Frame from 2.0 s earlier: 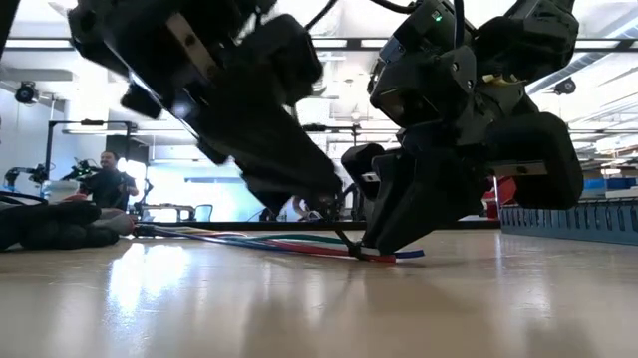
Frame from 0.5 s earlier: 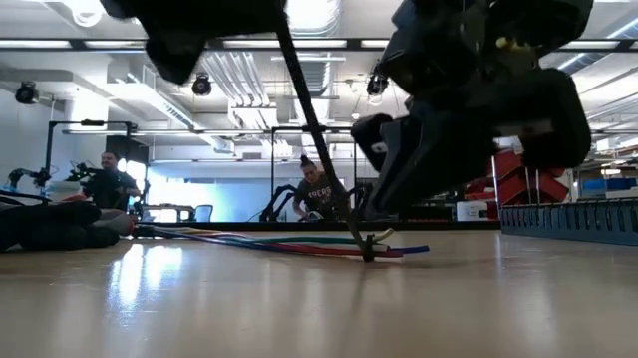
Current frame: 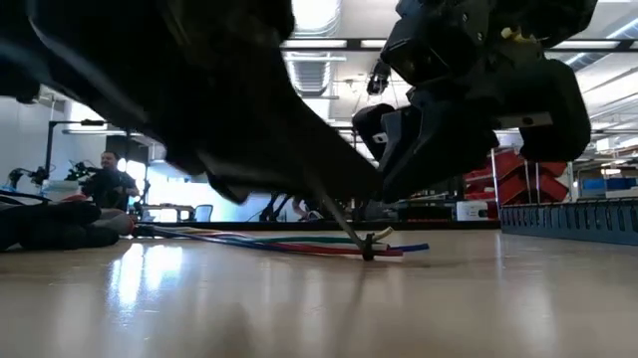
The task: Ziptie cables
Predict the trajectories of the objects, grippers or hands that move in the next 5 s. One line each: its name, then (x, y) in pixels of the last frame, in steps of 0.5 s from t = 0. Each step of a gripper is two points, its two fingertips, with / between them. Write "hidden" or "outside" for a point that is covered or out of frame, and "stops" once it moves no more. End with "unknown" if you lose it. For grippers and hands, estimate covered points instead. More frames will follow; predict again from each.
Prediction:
black zip tie: (304, 171) (229, 307) (216, 302) (202, 297) (194, 294) (198, 295) (204, 295) (204, 290) (208, 298) (206, 297) (264, 220)
left gripper: (372, 200)/(382, 187) (357, 284)/(367, 271) (343, 280)/(353, 267) (330, 275)/(340, 264) (323, 272)/(333, 262) (333, 272)/(343, 262) (340, 272)/(350, 261) (331, 271)/(340, 261) (320, 217)/(329, 208) (301, 238)/(311, 230) (306, 254)/(317, 247)
right gripper: (388, 202)/(379, 197) (348, 197)/(338, 189) (349, 222)/(339, 215) (351, 247)/(340, 241) (353, 263)/(342, 257) (362, 259)/(352, 253) (371, 235)/(361, 230) (363, 189)/(354, 184) (398, 219)/(389, 215) (405, 238)/(394, 230) (388, 246)/(375, 239)

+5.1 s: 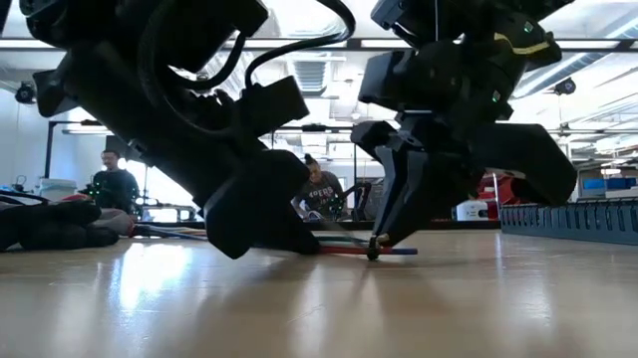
black zip tie: (279, 201) (204, 278) (273, 285) (342, 292) (384, 298) (219, 226) (204, 282) (201, 284) (198, 286) (194, 288) (192, 287)
left gripper: (309, 255)/(320, 248) (316, 254)/(326, 247) (309, 248)/(319, 242) (302, 243)/(311, 237) (298, 240)/(307, 234) (301, 240)/(310, 235) (301, 241)/(310, 235) (301, 240)/(310, 235) (301, 240)/(310, 235) (301, 240)/(310, 235) (309, 187)/(316, 182)
right gripper: (384, 248)/(371, 241) (375, 243)/(363, 236) (388, 244)/(373, 233) (401, 246)/(384, 231) (394, 258)/(379, 237) (364, 245)/(354, 229) (392, 241)/(380, 225) (387, 242)/(376, 228) (383, 243)/(373, 231) (379, 245)/(370, 234) (377, 245)/(370, 235)

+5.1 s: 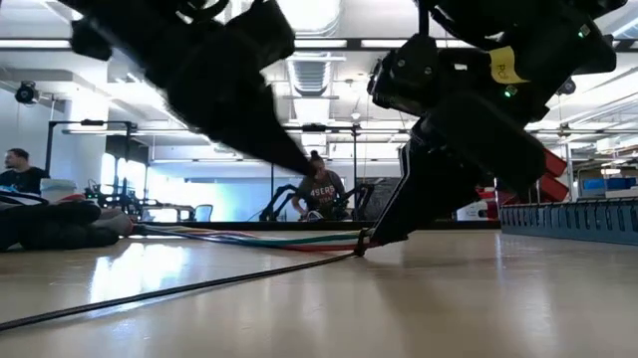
black zip tie: (191, 286) (194, 292) (196, 293) (214, 272) (262, 208) (285, 291) (194, 281) (194, 289) (206, 258) (211, 256) (206, 289)
left gripper: (310, 177)/(317, 172) (291, 228)/(301, 218) (303, 250)/(317, 235) (314, 252)/(322, 238) stops
right gripper: (377, 246)/(370, 236) (377, 245)/(371, 236) (379, 245)/(372, 236) (389, 243)/(382, 235) (388, 235)/(382, 227) (383, 255)/(376, 244) (364, 255)/(357, 247) (370, 252)/(362, 245) (374, 254)/(367, 245) (370, 252)/(362, 243) (356, 246)/(350, 236)

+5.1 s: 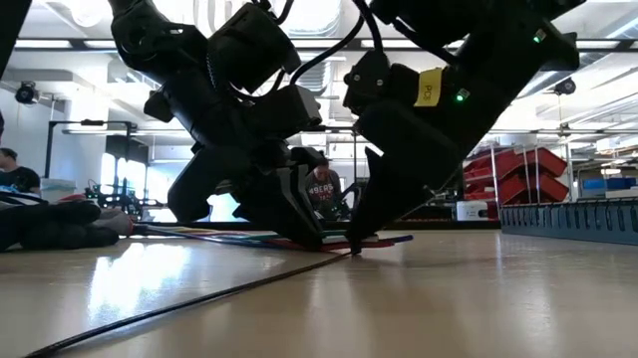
black zip tie: (204, 297) (204, 292) (212, 176) (238, 132) (273, 133) (310, 134) (338, 130) (336, 126) (330, 128) (329, 129) (322, 128)
right gripper: (353, 244)/(347, 235) (371, 244)/(365, 235) (372, 247)/(366, 238) (372, 246)/(365, 238) (371, 244)/(364, 236) (369, 244)/(361, 236) (357, 243)/(350, 233) (364, 241)/(357, 232) (369, 255)/(361, 246) (364, 255)/(355, 246) (363, 252)/(353, 243)

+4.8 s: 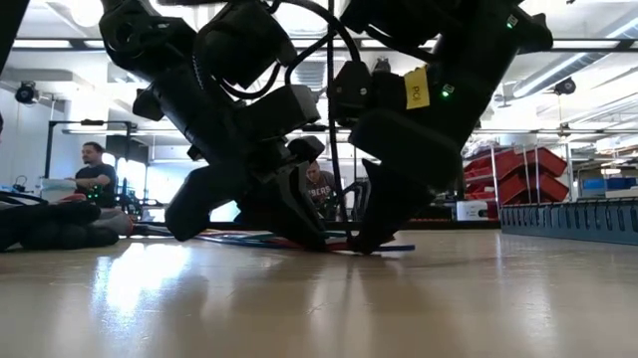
black zip tie: (332, 129) (311, 127) (341, 127) (347, 127) (350, 127) (341, 129) (324, 132) (329, 130) (336, 129) (341, 123) (317, 121)
left gripper: (319, 253)/(327, 241) (312, 253)/(320, 240) (326, 240)/(334, 231) (345, 250)/(352, 241) (348, 244)/(356, 236) (351, 244)/(359, 236) (353, 247)/(361, 239) (356, 249)/(364, 242) (354, 248)/(362, 241) (346, 236)/(355, 232) (339, 234)/(348, 232)
right gripper: (363, 255)/(353, 245) (364, 250)/(354, 241) (373, 254)/(363, 245) (377, 254)/(366, 245) (377, 254)/(366, 245) (375, 253)/(365, 245) (373, 253)/(362, 245) (372, 229)/(363, 222) (372, 237)/(364, 229) (373, 254)/(365, 244) (373, 256)/(365, 246)

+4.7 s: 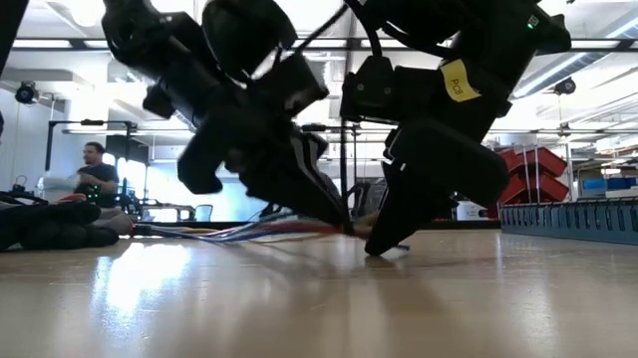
multicolored cable bundle: (275, 228) (274, 235) (273, 240) stops
black zip tie: (343, 119) (300, 122) (308, 126) (301, 128) (285, 130) (255, 131) (265, 130) (287, 131) (295, 131) stops
left gripper: (343, 229)/(352, 228) (337, 238)/(346, 235) (327, 235)/(336, 229) (325, 239)/(333, 233) (324, 243)/(332, 237) (316, 236)/(325, 230) (301, 218)/(310, 215) (307, 246)/(315, 239) (307, 246)/(315, 239) (312, 245)/(320, 238) (315, 245)/(323, 238)
right gripper: (373, 256)/(366, 246) (373, 256)/(365, 246) (369, 256)/(361, 246) (355, 257)/(347, 247) (340, 256)/(332, 245) (329, 250)/(321, 239) (328, 247)/(319, 236) (334, 253)/(326, 241) (335, 254)/(327, 243) (338, 241)/(344, 232) (338, 240)/(361, 229)

